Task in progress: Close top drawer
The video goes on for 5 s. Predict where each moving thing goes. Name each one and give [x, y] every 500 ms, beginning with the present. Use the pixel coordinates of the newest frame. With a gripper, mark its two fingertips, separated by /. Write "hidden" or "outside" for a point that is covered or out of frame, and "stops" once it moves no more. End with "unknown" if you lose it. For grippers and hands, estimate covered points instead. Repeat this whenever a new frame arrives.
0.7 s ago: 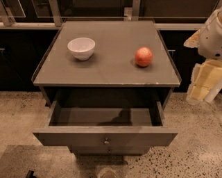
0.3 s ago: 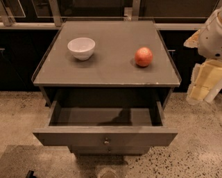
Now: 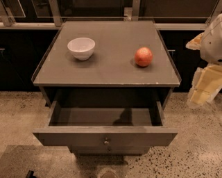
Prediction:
gray top drawer: [106, 115] [106, 115] [106, 115] [106, 115] [106, 115] [106, 115] [106, 115] [106, 113] [106, 111] [106, 109] [106, 109]
robot gripper with yellow fingers: [187, 46]/[193, 105] [176, 70]/[170, 130] [169, 86]/[162, 133] [164, 99]/[160, 124] [159, 111]/[159, 115] [153, 132]/[153, 136] [141, 157]/[141, 160] [140, 148]/[140, 151] [139, 140]/[138, 142] [137, 133]/[136, 136] [135, 134]/[134, 137]

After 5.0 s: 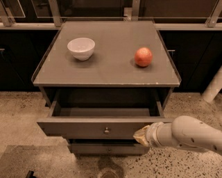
gray top drawer: [106, 109] [106, 106] [107, 104] [107, 102] [107, 99] [108, 97] stops
robot gripper with yellow fingers: [135, 134]/[134, 137] [129, 130]/[129, 132] [129, 125]/[129, 127] [131, 120]/[131, 122] [133, 115]/[133, 118] [137, 111]/[137, 114] [137, 110]/[137, 112] [142, 111]/[142, 114] [147, 114]/[146, 117] [147, 115]/[147, 118] [154, 113]/[143, 124]

